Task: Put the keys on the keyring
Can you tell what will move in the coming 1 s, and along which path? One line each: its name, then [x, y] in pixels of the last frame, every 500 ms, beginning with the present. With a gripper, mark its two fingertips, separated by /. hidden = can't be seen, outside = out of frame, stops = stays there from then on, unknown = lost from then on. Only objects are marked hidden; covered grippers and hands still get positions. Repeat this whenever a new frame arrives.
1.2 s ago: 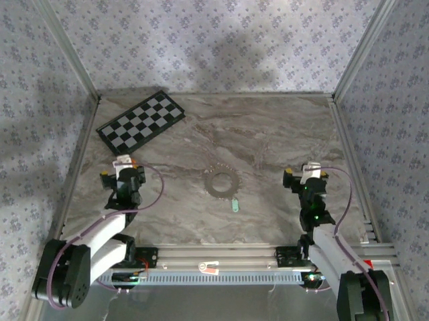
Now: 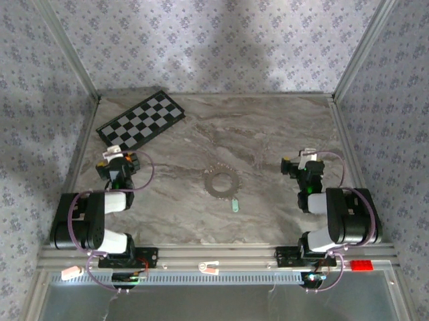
robot's left gripper: [104, 163]/[126, 154] [112, 156]/[135, 151] [113, 157]/[136, 152]

